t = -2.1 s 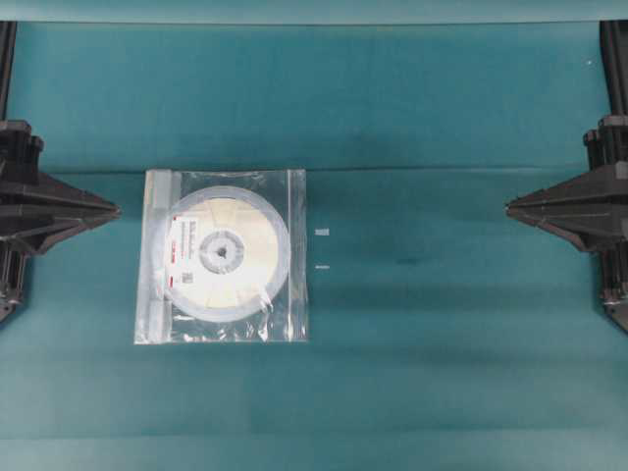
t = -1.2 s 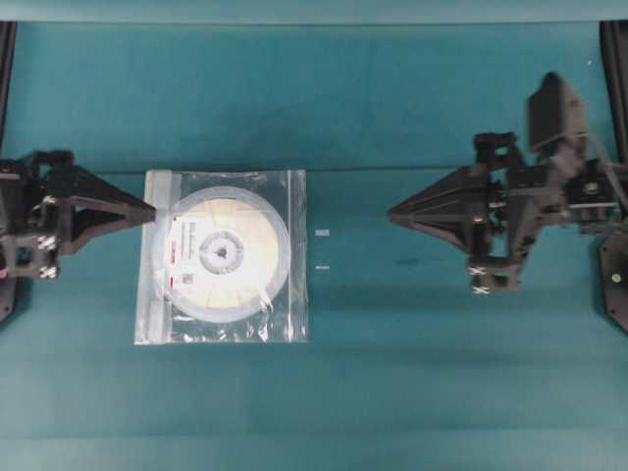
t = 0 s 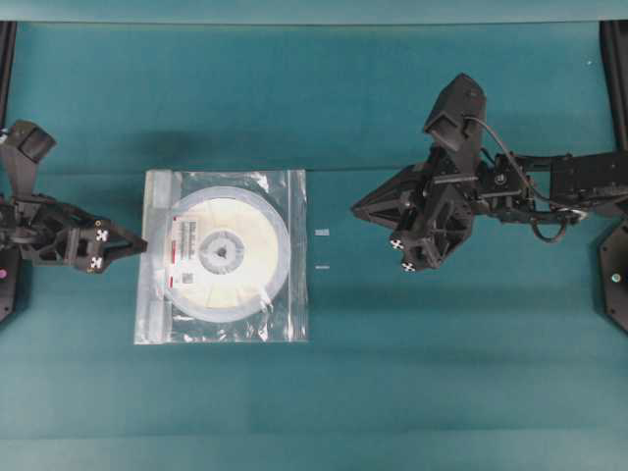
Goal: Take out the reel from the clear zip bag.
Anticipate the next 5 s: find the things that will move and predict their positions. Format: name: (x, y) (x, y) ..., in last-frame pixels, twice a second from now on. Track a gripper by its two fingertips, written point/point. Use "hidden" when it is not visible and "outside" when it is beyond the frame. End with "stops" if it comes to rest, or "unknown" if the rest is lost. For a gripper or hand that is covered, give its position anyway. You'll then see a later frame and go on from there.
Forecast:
robot's left gripper: (153, 240)/(174, 251) (154, 243)/(174, 250) (176, 242)/(197, 249) (182, 244)/(193, 247) (185, 246)/(186, 246) stops
robot's right gripper: (360, 206)/(362, 203) (360, 206)/(362, 202) (360, 206)/(362, 202) (360, 205)/(362, 202) (363, 240)/(372, 229) (312, 258)/(338, 231) (287, 258)/(315, 230) (272, 249)/(303, 228) (264, 244)/(296, 225) (262, 243)/(290, 227) (272, 238)/(283, 232)

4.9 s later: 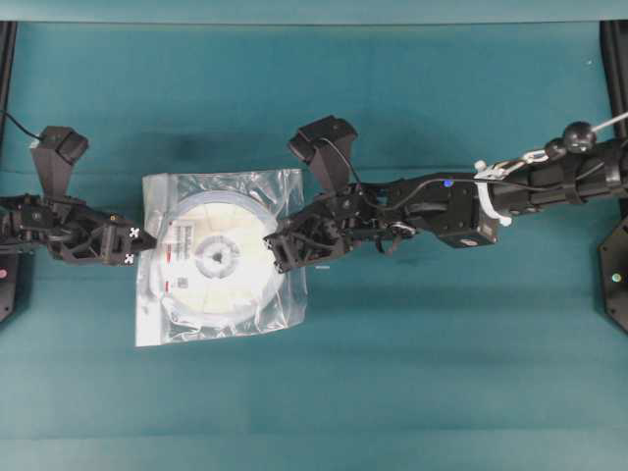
white component reel: (218, 258) (221, 259) (233, 260) (253, 260) (283, 259) (311, 261) (336, 260) (361, 260) (384, 259) (393, 258) (394, 258)
robot's right gripper: (271, 238)/(283, 232) (280, 239)/(289, 234) (294, 240)/(302, 236) (315, 241)/(322, 237) (348, 244)/(354, 240) (376, 247)/(382, 243) (400, 243)/(407, 239) (428, 243)/(434, 240) (453, 242)/(459, 239) (460, 239)/(466, 236) (461, 240)/(467, 237)

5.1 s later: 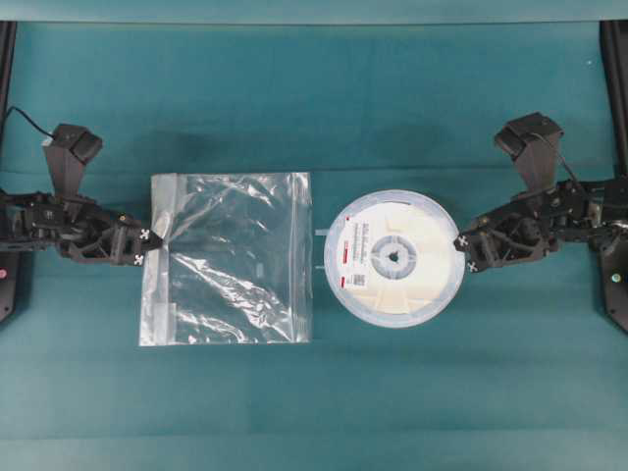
robot's left gripper: (191, 247)/(192, 247) (192, 246)/(193, 246) (185, 242)/(201, 250) (181, 239)/(208, 254) (159, 220)/(180, 247) (119, 196)/(128, 243) (123, 198)/(126, 256) stops
robot's right gripper: (460, 240)/(468, 236) (440, 247)/(479, 227) (433, 244)/(472, 224) (432, 243)/(471, 223) (414, 224)/(445, 194) (420, 237)/(441, 187) (465, 254)/(472, 188) (493, 246)/(501, 179) (494, 251)/(501, 184) stops

